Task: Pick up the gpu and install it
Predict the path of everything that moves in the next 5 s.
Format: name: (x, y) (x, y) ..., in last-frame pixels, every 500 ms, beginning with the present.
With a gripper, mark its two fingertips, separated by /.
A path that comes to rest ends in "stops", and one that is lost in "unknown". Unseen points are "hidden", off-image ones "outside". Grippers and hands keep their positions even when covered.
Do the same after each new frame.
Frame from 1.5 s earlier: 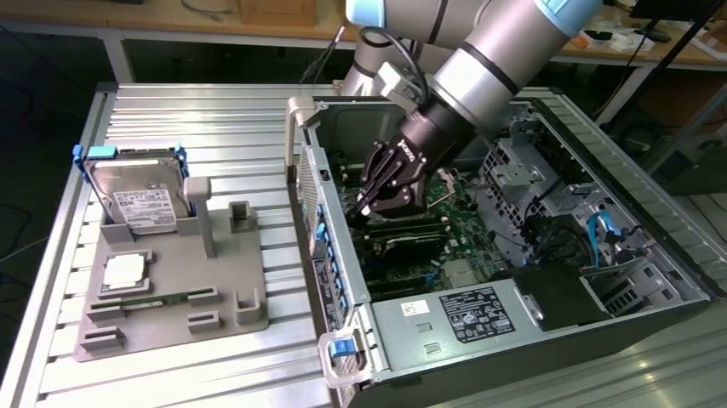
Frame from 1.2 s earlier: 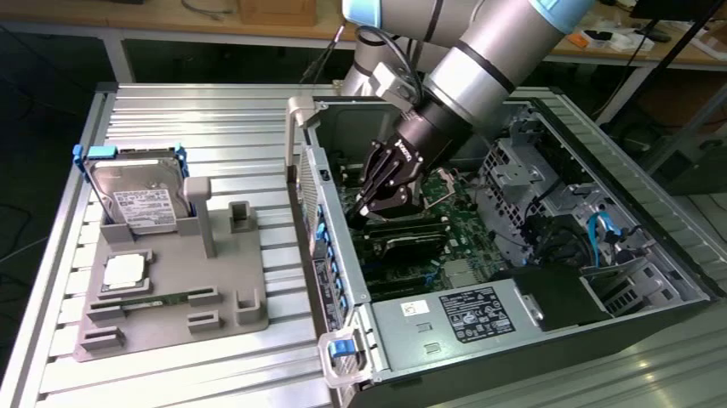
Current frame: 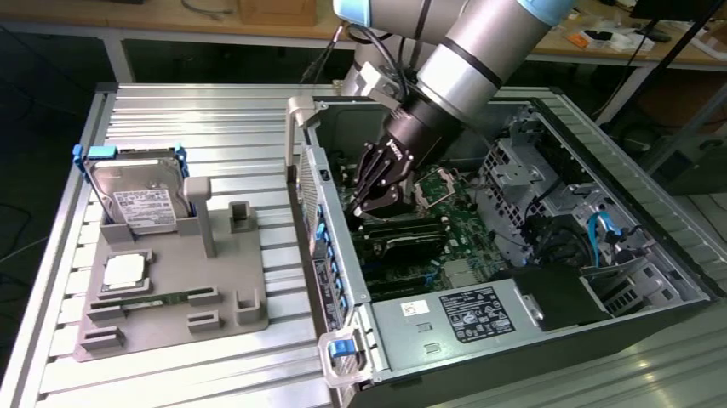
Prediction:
gripper: (346, 225)/(346, 226) (346, 227)/(346, 227) (350, 228)/(350, 229) (355, 230)/(355, 230) (357, 230)/(357, 230) (360, 230)/(360, 230) (369, 229)/(369, 229) (379, 227)/(379, 228) (380, 228)/(381, 228) (384, 229)/(384, 229) (388, 230)/(388, 230)

